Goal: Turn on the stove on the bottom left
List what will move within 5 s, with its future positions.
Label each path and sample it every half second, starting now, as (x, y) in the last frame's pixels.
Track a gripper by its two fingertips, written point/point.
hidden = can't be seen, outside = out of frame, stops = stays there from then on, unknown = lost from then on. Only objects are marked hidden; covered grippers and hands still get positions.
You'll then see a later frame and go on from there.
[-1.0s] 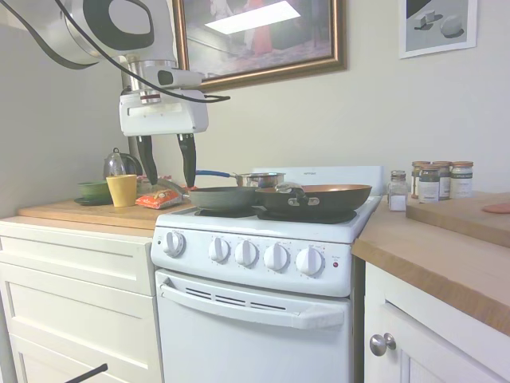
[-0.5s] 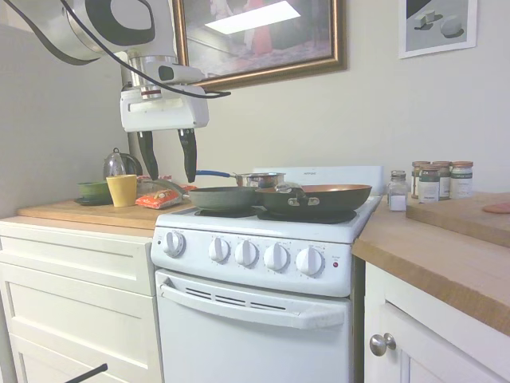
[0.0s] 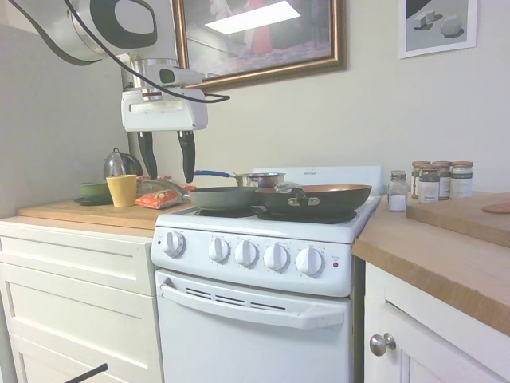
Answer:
gripper: (186, 178)/(157, 175) (192, 181)/(164, 178) (199, 190)/(183, 188) (208, 198)/(205, 198) (219, 218)/(219, 218) (224, 233)/(224, 233) (223, 238)/(223, 238) (222, 240)/(222, 240) (219, 241)/(219, 241) (216, 240)/(216, 240) (208, 242)/(208, 242)

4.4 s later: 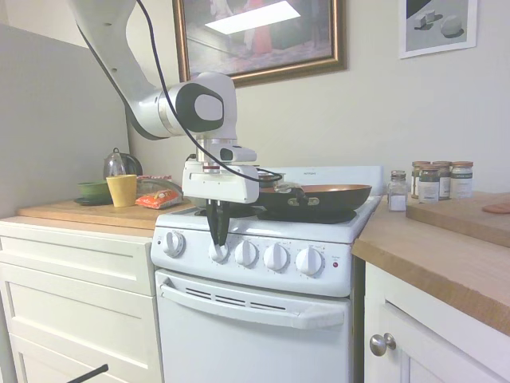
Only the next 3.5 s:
gripper: (218, 241)/(218, 241) (208, 240)/(208, 240) (207, 248)/(207, 248) (208, 255)/(208, 255) (207, 256)/(207, 256) (201, 246)/(201, 246) (191, 250)/(191, 250) (188, 254)/(188, 254)

